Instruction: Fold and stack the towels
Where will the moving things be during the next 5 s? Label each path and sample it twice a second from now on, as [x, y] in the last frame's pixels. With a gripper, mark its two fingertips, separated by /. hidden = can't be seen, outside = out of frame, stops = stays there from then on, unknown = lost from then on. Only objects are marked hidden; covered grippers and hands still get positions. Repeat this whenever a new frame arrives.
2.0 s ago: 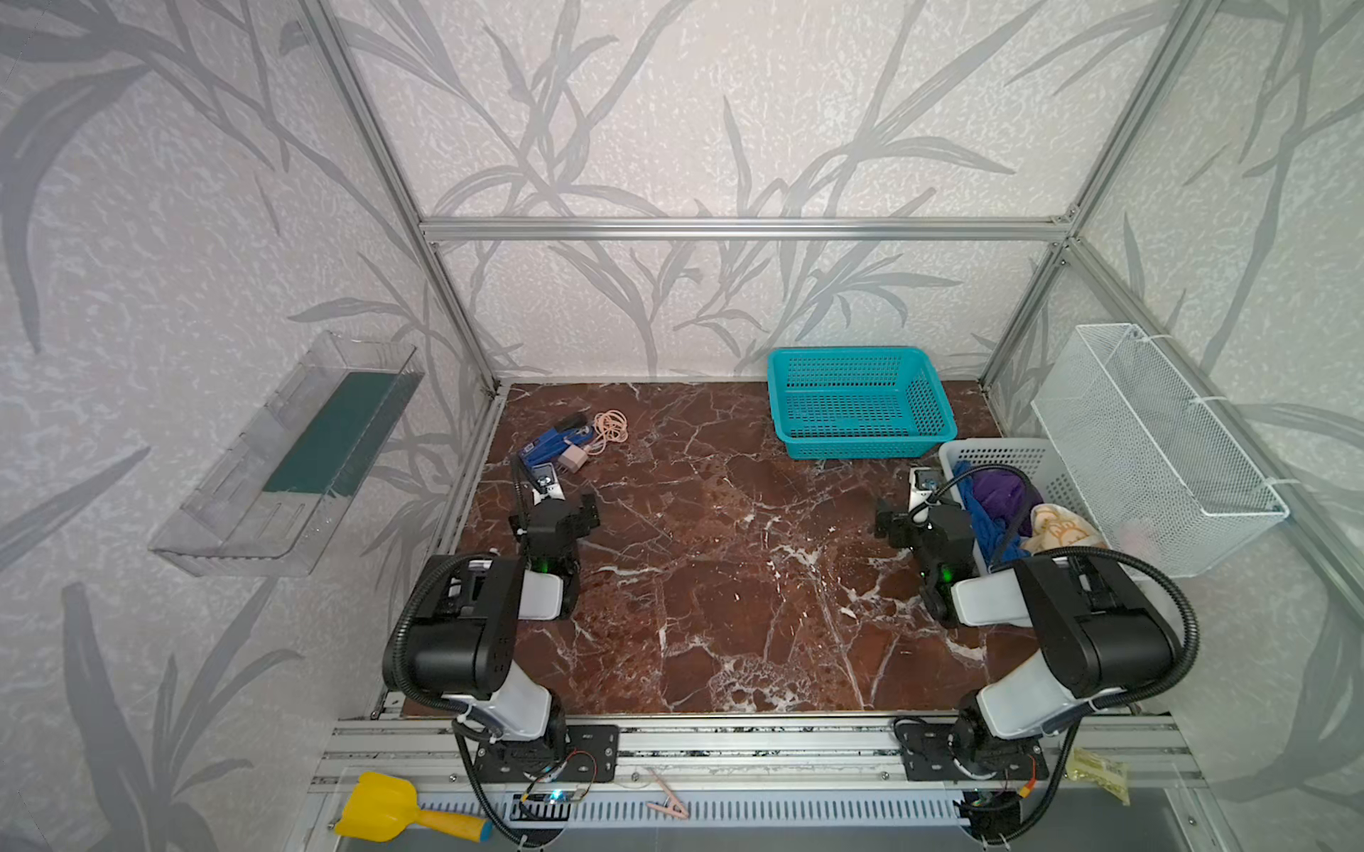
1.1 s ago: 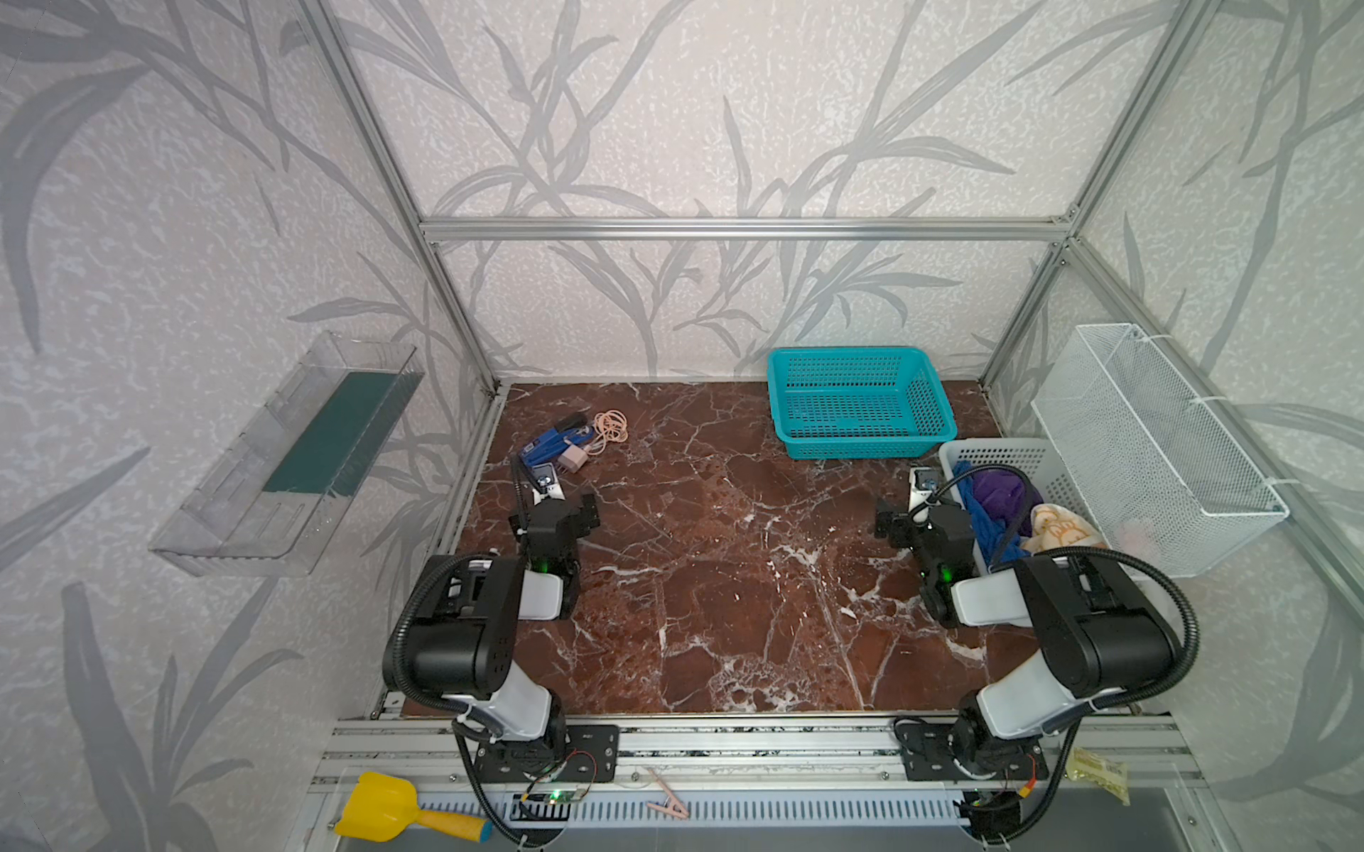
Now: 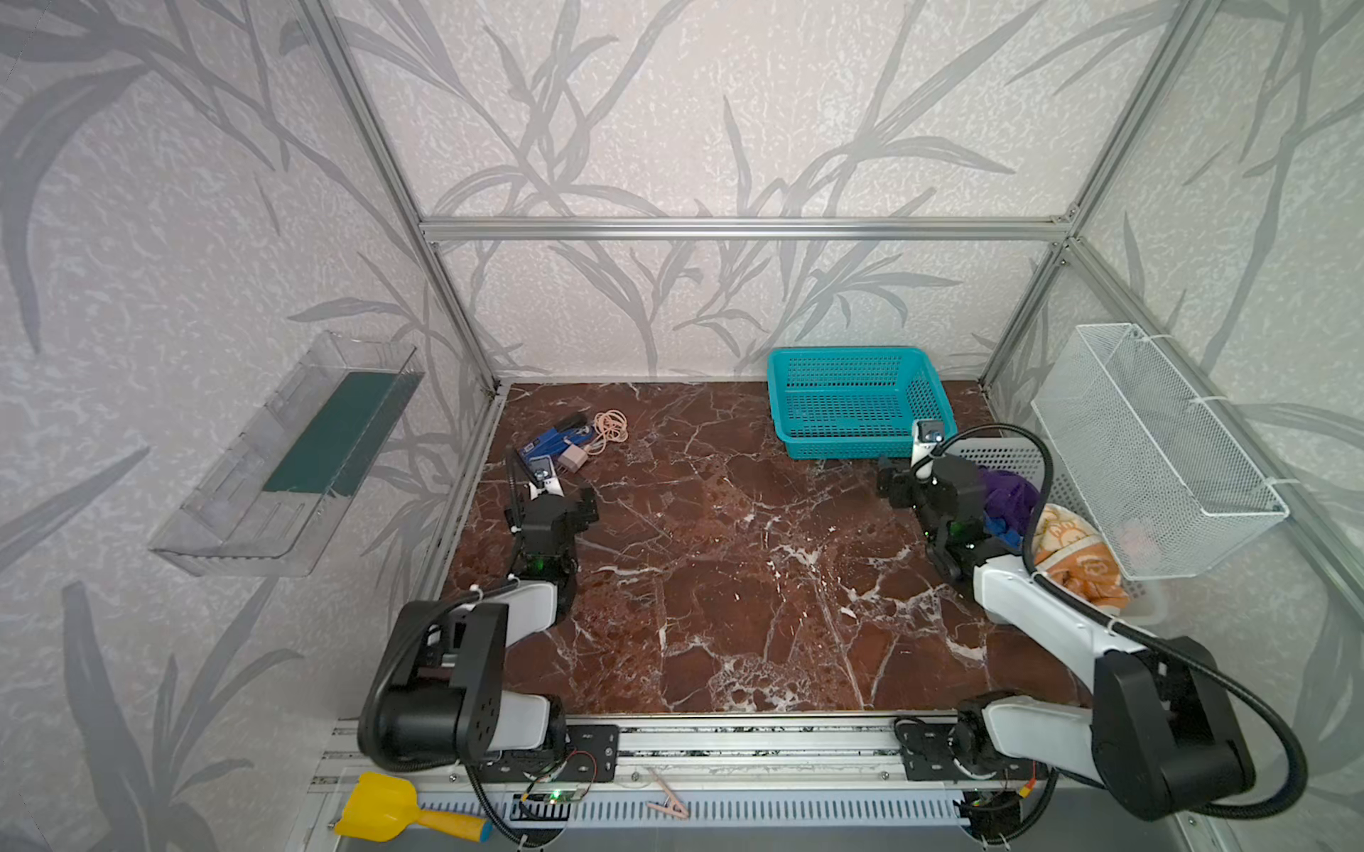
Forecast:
blue towel: [987, 530] [987, 530] [987, 530] [969, 533] [883, 546] [796, 559] [744, 567] [744, 567] [744, 567] [737, 513] [748, 564]
robot's left gripper: [527, 492]/[580, 482] [680, 425]/[721, 432] [723, 472]/[758, 483] [722, 483]/[755, 492] [711, 471]/[746, 482] [650, 444]/[690, 443] [648, 513]/[674, 509] [661, 541]/[686, 536] [677, 548]/[677, 547] [647, 449]/[647, 449] [665, 509]/[665, 509]
robot's right gripper: [885, 456]/[937, 454] [975, 507]/[1017, 521] [999, 517]/[1040, 533] [1000, 560]/[1001, 561] [1024, 474]/[1025, 474] [809, 424]/[810, 423] [791, 523]/[824, 515] [736, 491]/[763, 487] [729, 493]/[734, 493] [755, 416]/[755, 416] [783, 518]/[796, 511]

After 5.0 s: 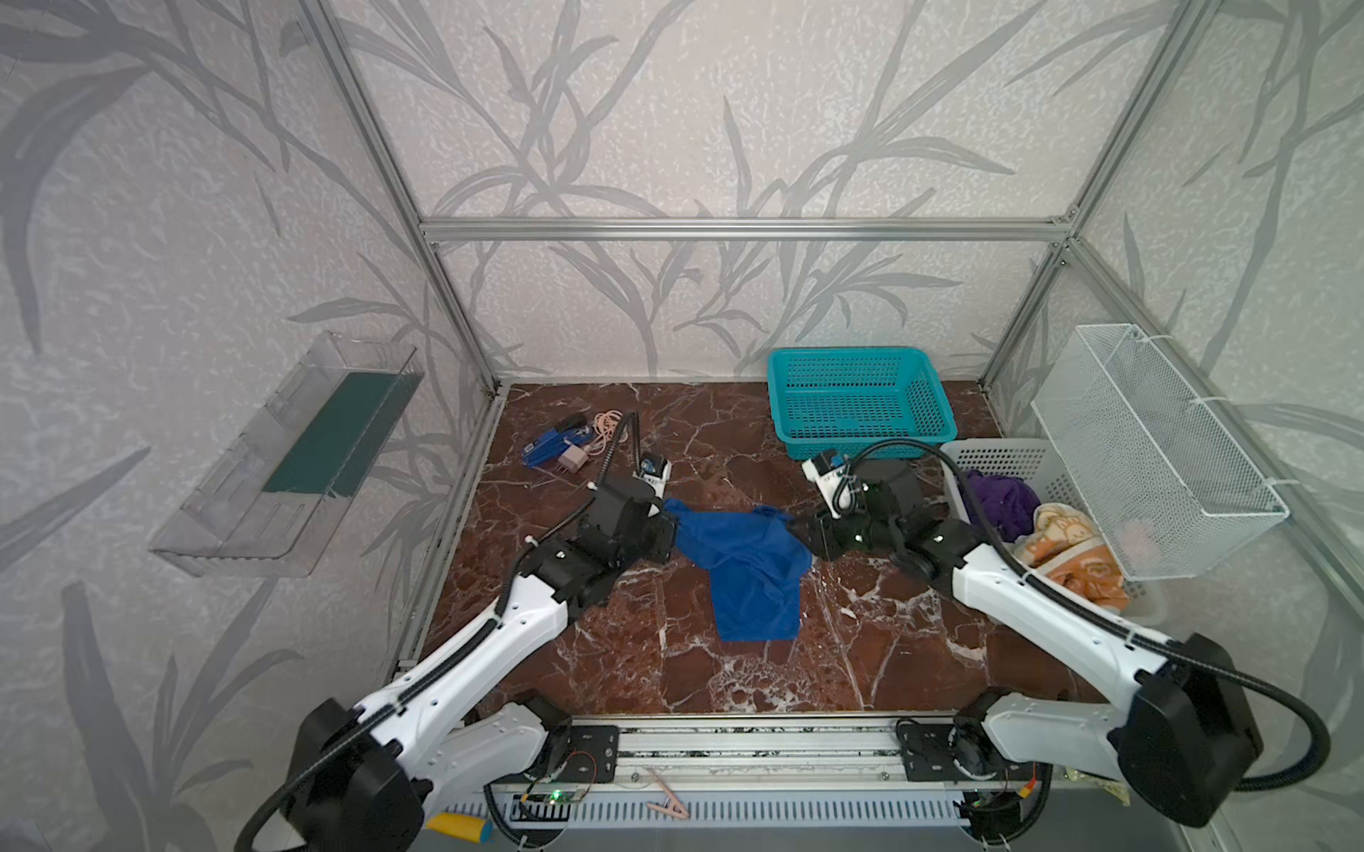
blue towel: [748, 564] [750, 575] [748, 575] [746, 564] [732, 492] [719, 419] [727, 437] [723, 467] [707, 512] stops
robot's left gripper: [665, 509]/[665, 509] [662, 557]/[662, 557] [665, 556]/[666, 556] [660, 504]/[660, 504] [614, 337]/[614, 337] [518, 286]/[518, 286] [542, 278]/[542, 278] [617, 317]/[617, 317] [632, 356]/[632, 356] [633, 347]/[633, 347] [637, 344]/[637, 344]
robot's right gripper: [783, 518]/[796, 512] [782, 551]/[802, 546] [765, 555]/[788, 550] [766, 504]/[766, 504] [820, 314]/[820, 314] [870, 273]/[871, 273] [888, 267]/[889, 267] [781, 294]/[781, 294] [726, 362]/[726, 362] stops

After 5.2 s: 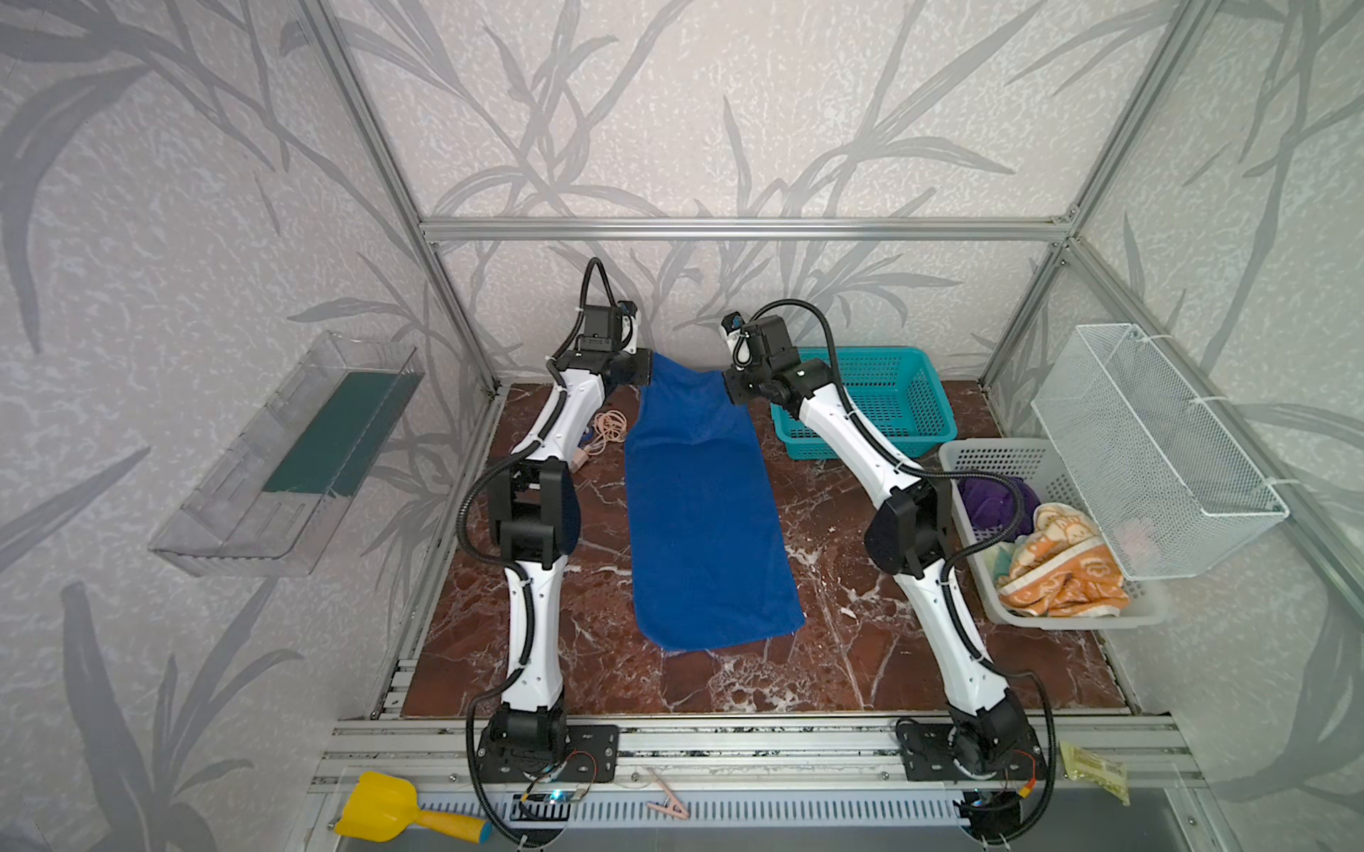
blue towel: [703, 511] [706, 529] [709, 547] [710, 554] stops
robot's left gripper: [644, 361]/[644, 361] [647, 412]/[647, 412] [641, 509]/[656, 511] [627, 502]/[646, 496] [643, 516]/[664, 508] [673, 469]/[693, 464] [706, 492]/[726, 490] [701, 493]/[720, 492] [698, 497]/[717, 497] [645, 469]/[667, 463] [631, 512]/[650, 502]
robot's right gripper: [733, 371]/[733, 371] [747, 428]/[747, 428] [757, 526]/[775, 517] [743, 469]/[762, 467] [718, 500]/[736, 499] [712, 559]/[728, 550] [751, 524]/[769, 523] [745, 540]/[764, 543] [745, 554]/[752, 556] [749, 496]/[749, 496] [781, 472]/[781, 472]

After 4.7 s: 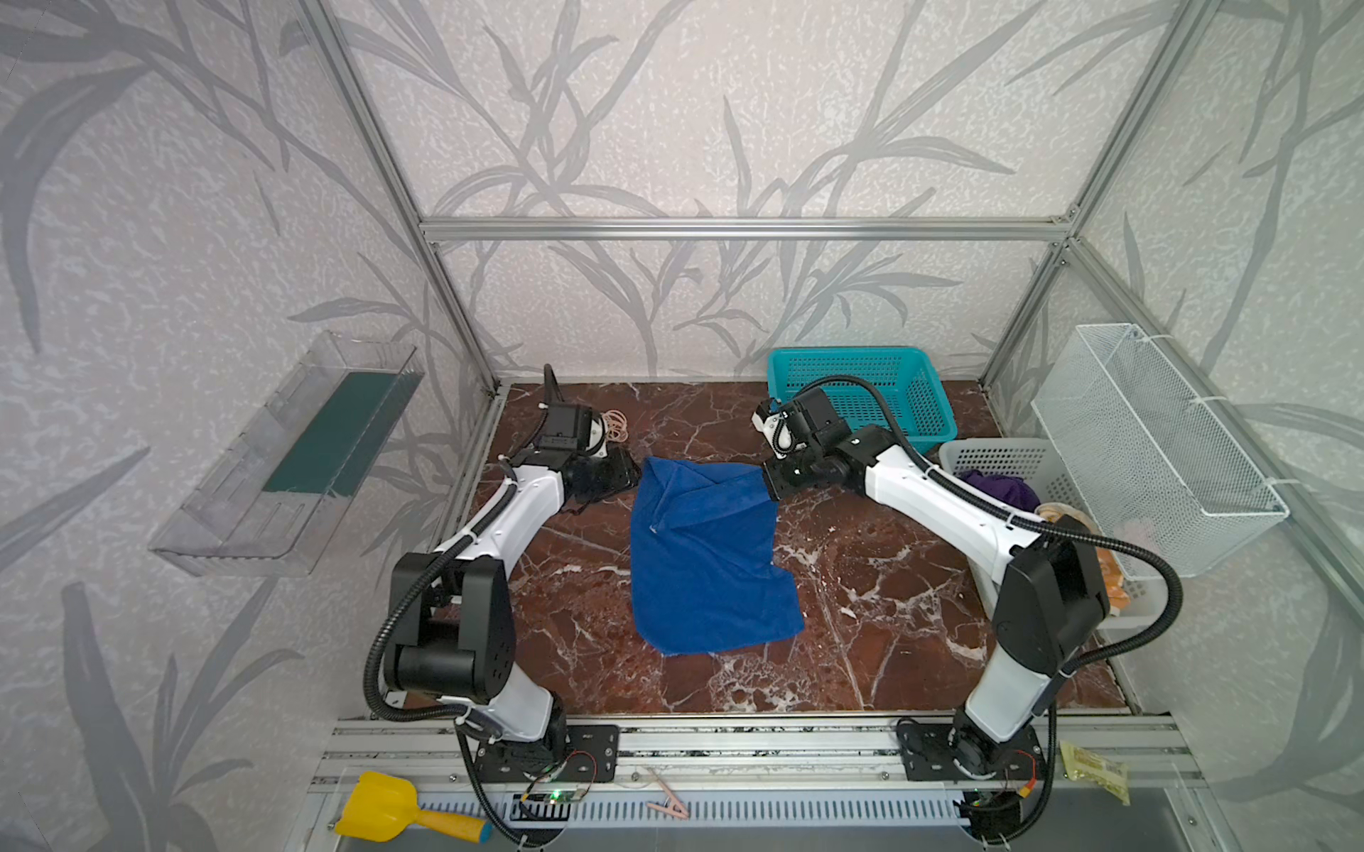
blue towel: [710, 558] [710, 558] [710, 558] [710, 558] [710, 560] [710, 560] [710, 560] [710, 558] [709, 548] [708, 539] [709, 516]
robot's left gripper: [623, 481]/[644, 472] [640, 519]/[657, 509] [667, 528]/[679, 518] [673, 523]/[676, 520] [668, 500]/[668, 500] [656, 498]/[656, 498] [654, 505]/[654, 505] [654, 505]/[654, 505] [654, 507]/[654, 507] [645, 466]/[645, 466] [623, 385]/[623, 385]
robot's right gripper: [762, 474]/[762, 474] [784, 474]/[784, 474] [783, 485]/[783, 485] [782, 490]/[782, 490] [779, 499]/[784, 497] [765, 526]/[769, 525] [767, 518]/[775, 515] [775, 524]/[785, 522] [773, 530]/[783, 528] [772, 477]/[772, 477] [800, 353]/[800, 353]

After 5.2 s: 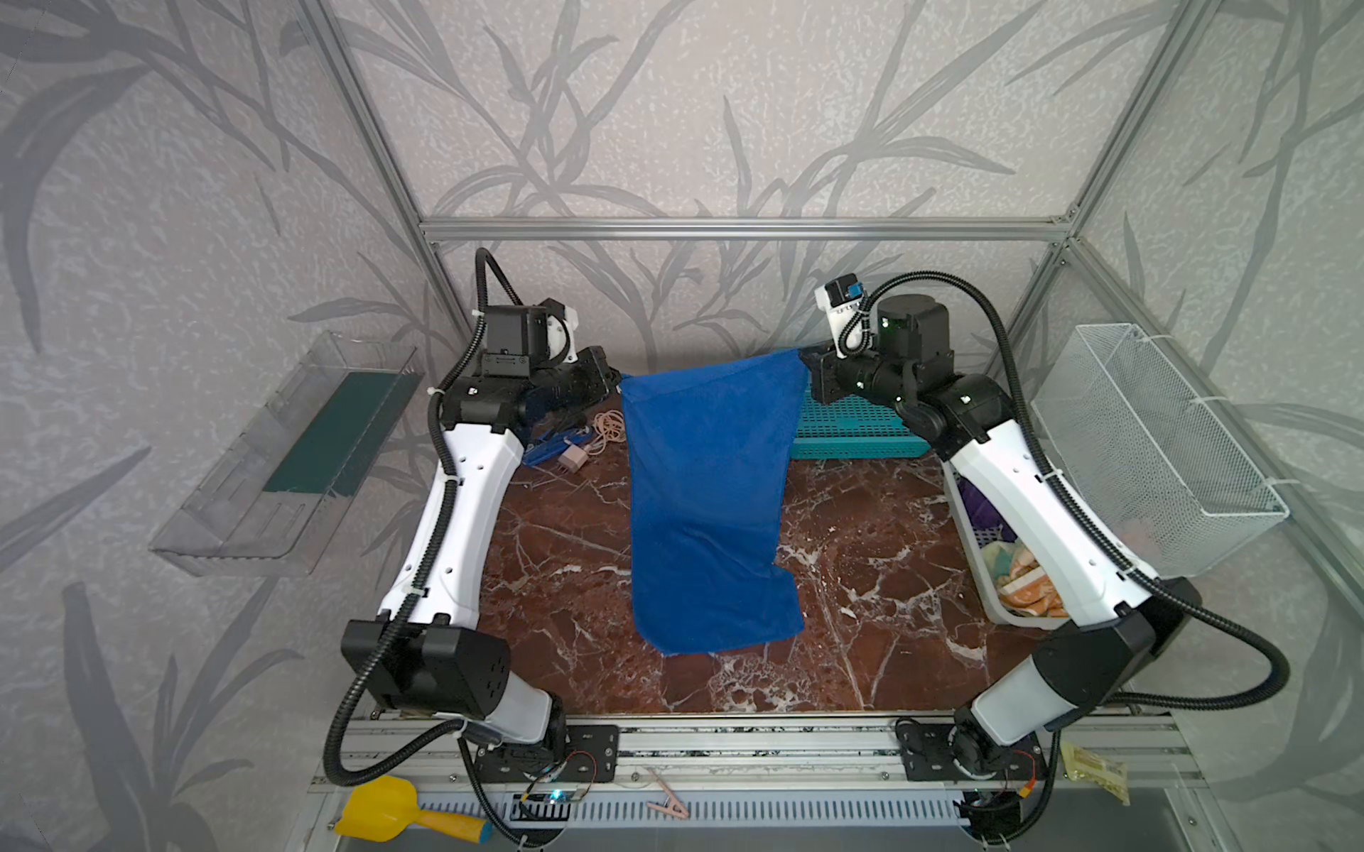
blue towel: [710, 503] [705, 501] [709, 489] [710, 508] [711, 531] [712, 547] [712, 550] [712, 564] stops
robot's left gripper: [620, 375]/[620, 375] [629, 364]/[630, 364] [629, 339]/[629, 339] [633, 368]/[633, 368] [630, 460]/[630, 460] [632, 531]/[632, 531] [630, 553]/[631, 553] [630, 570]/[630, 570] [625, 505]/[625, 505] [627, 541]/[627, 541] [636, 609]/[636, 609]
robot's right gripper: [795, 345]/[795, 345] [763, 326]/[763, 325] [763, 309]/[763, 309] [753, 346]/[753, 346] [783, 446]/[783, 446] [785, 525]/[785, 525] [787, 546]/[787, 546] [798, 572]/[798, 572] [785, 497]/[785, 496] [798, 529]/[798, 529] [803, 611]/[803, 611]

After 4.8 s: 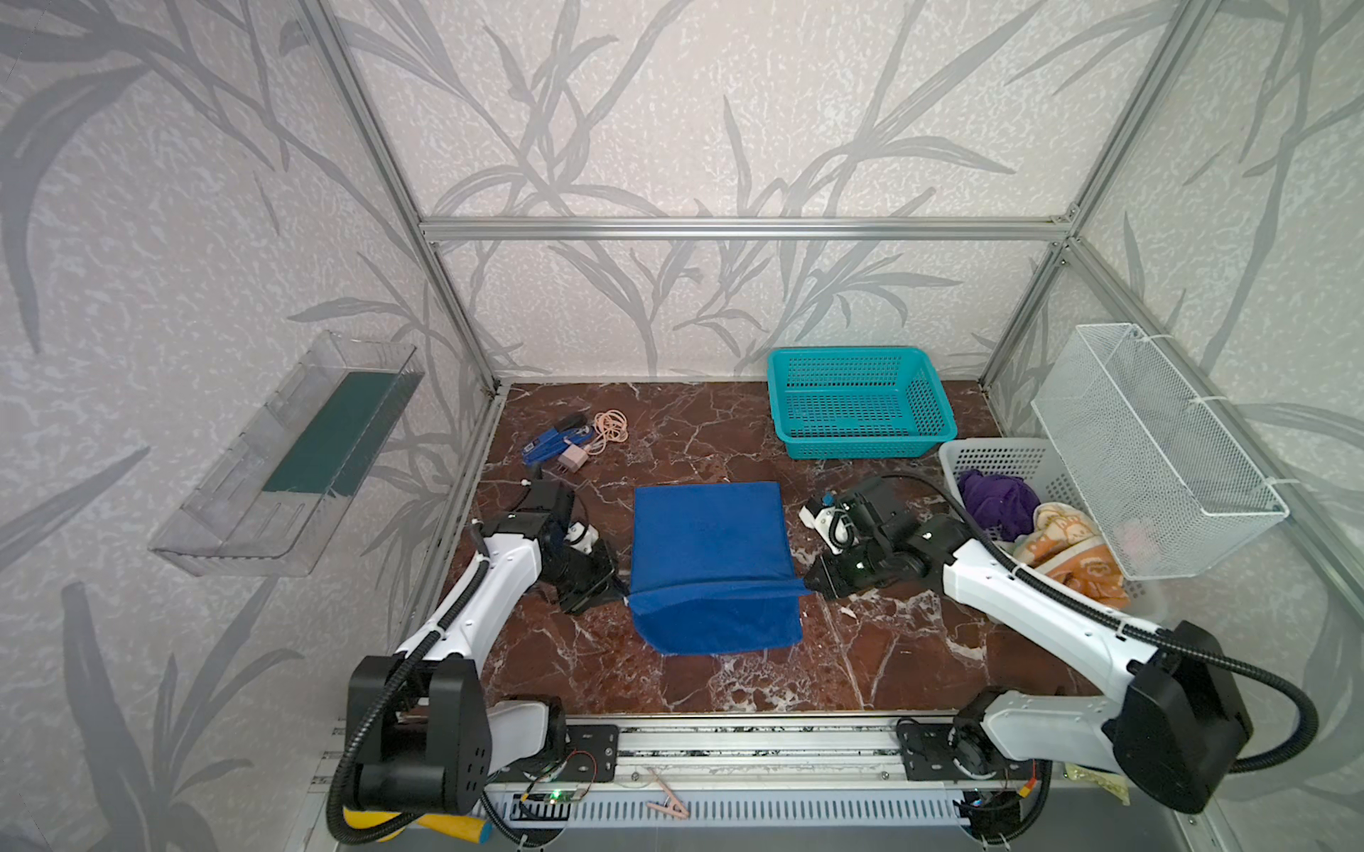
robot's left gripper: [631, 591]/[631, 591] [624, 617]/[637, 606] [626, 593]/[640, 588] [698, 615]/[708, 615] [693, 628]/[711, 632] [681, 634]/[694, 638] [677, 637]/[678, 637] [658, 611]/[685, 618] [632, 518]/[654, 510] [639, 505]/[657, 494] [628, 524]/[628, 524]
robot's right gripper: [801, 581]/[801, 581] [794, 627]/[810, 623] [774, 591]/[793, 585] [742, 592]/[760, 586] [741, 592]/[758, 586] [741, 593]/[758, 587] [742, 593]/[759, 586] [744, 570]/[763, 562] [756, 501]/[776, 496] stops

